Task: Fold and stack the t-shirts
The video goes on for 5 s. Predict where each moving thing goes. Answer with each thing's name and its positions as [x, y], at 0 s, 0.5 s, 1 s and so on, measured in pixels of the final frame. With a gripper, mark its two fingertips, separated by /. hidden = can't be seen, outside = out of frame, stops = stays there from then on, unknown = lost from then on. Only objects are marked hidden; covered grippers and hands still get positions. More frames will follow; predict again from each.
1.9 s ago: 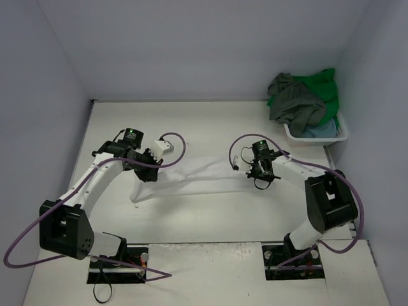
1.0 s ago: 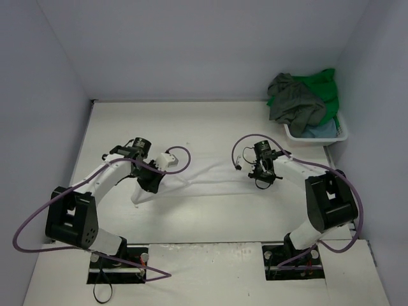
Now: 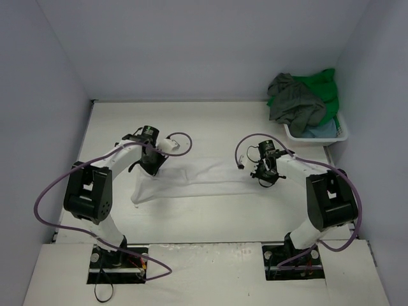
robot's left gripper: [155, 175]/[155, 175] [151, 186]/[151, 186] [145, 178]/[152, 184] [145, 170]/[156, 180] [154, 180]/[154, 180] [157, 181]/[157, 181] [156, 178]/[156, 178] [157, 157]/[159, 159] [158, 140]/[166, 145] [156, 134]/[166, 141] [154, 132]/[167, 140]
robot's right gripper: [269, 181]/[269, 180] [269, 181]/[269, 179] [267, 174]/[268, 172] [262, 172]/[262, 172] [256, 172]/[256, 172] [251, 174]/[251, 174] [248, 183]/[248, 183] [235, 199]/[235, 199] [218, 209]/[218, 209] [213, 214]/[213, 214] [209, 215]/[209, 210]

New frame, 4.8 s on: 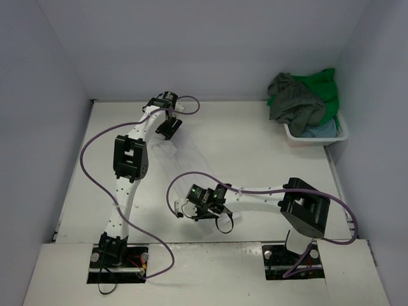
robot's left gripper: [155, 133]/[166, 140] [152, 128]/[166, 137] [132, 119]/[150, 128] [112, 142]/[131, 153] [113, 155]/[132, 165] [116, 158]/[134, 168] [117, 159]/[135, 170] [118, 160]/[135, 170] [118, 162]/[136, 172] stops
robot's right gripper: [211, 214]/[210, 212] [209, 207]/[209, 202] [217, 199]/[217, 192] [222, 214]/[219, 199] [227, 227]/[222, 212] [226, 235]/[221, 223] [223, 235]/[218, 224] [221, 232]/[216, 221] [217, 231]/[213, 220] [211, 229]/[209, 223] [212, 225]/[211, 224]

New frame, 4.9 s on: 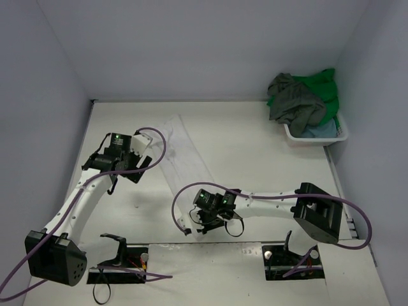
white t-shirt: [188, 177] [188, 177] [187, 177] [183, 172] [180, 168] [179, 166] [178, 165] [178, 164] [178, 162] stops
robot's left gripper: [119, 165]/[136, 175] [120, 165]/[137, 175] [121, 165]/[138, 176] [121, 165]/[138, 175] [115, 165]/[133, 173] [114, 165]/[133, 173] [94, 165]/[116, 167] stops
robot's right gripper: [210, 225]/[209, 225] [211, 222]/[211, 221] [204, 215]/[204, 215] [194, 189]/[194, 189] [182, 177]/[182, 177] [180, 163]/[180, 163] [177, 169]/[177, 169] [177, 173]/[177, 168] [178, 168]/[179, 161] [181, 152]/[184, 144] [186, 155]/[186, 155]

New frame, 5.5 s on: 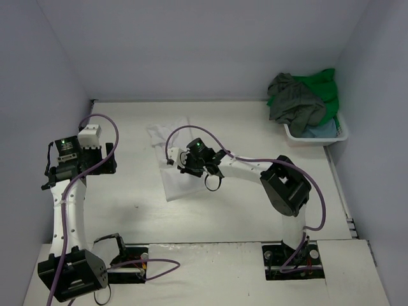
white t-shirt: [178, 159] [178, 159] [186, 178] [189, 182] [189, 182] [189, 182] [189, 182] [190, 183] [190, 184] [190, 184] [192, 180]
robot's left gripper: [95, 166]/[115, 166] [96, 166]/[116, 166] [98, 167]/[118, 167] [98, 168]/[118, 168] [97, 169]/[117, 168] [97, 169]/[117, 169] [97, 170]/[116, 169] [96, 170]/[116, 169] [96, 170]/[116, 169] [107, 171]/[124, 170] [152, 144]/[152, 144]
robot's right gripper: [189, 171]/[189, 171] [188, 179]/[188, 179] [199, 199]/[199, 199] [200, 192]/[200, 187] [210, 219]/[208, 208] [208, 222]/[204, 209] [206, 225]/[202, 212] [196, 221]/[194, 212] [198, 219]/[198, 219] [198, 214]/[198, 214] [198, 193]/[198, 193]

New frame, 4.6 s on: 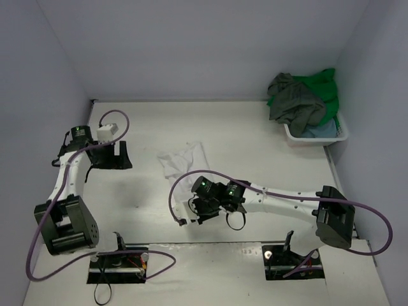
white t-shirt: [190, 184] [192, 179] [193, 176] [194, 174] [196, 172] [200, 171] [199, 171] [196, 170] [193, 167] [193, 166] [192, 164]
robot's left gripper: [116, 167]/[132, 168] [163, 145]/[163, 145] [177, 159]/[177, 159] [183, 166]/[183, 166] [190, 170]/[190, 170] [192, 173]/[192, 173] [190, 173]/[192, 174] [170, 146]/[179, 150] [158, 141]/[168, 144] [157, 148]/[167, 151] [158, 151]/[167, 154]
robot's right gripper: [200, 213]/[200, 213] [198, 192]/[198, 192] [198, 188]/[198, 188] [194, 174]/[194, 174] [193, 166]/[193, 166] [195, 164]/[195, 164] [194, 166]/[194, 166] [190, 162]/[190, 162] [186, 158]/[186, 158] [182, 148]/[183, 143] [185, 141]/[185, 140]

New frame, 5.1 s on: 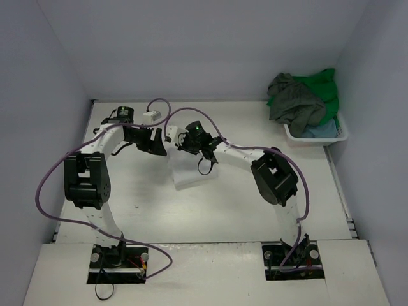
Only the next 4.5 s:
white t-shirt: [192, 164] [192, 164] [192, 164] [192, 164] [192, 164] [190, 166] [190, 166] [190, 166] [191, 166] [182, 161]
robot's left gripper: [159, 153]/[167, 156] [162, 165]/[166, 166] [166, 173]/[169, 173] [167, 174]/[170, 174] [168, 177]/[171, 176] [170, 178]/[175, 176] [172, 173]/[177, 171] [177, 171]/[184, 168] [186, 174]/[186, 174] [178, 170]/[178, 170]
robot's right gripper: [187, 144]/[187, 144] [195, 158]/[195, 158] [197, 158]/[198, 155] [197, 154]/[197, 153] [197, 170]/[197, 170] [193, 177]/[193, 177] [193, 177]/[193, 177] [193, 178]/[193, 178] [193, 179]/[193, 179] [200, 171]/[201, 169]

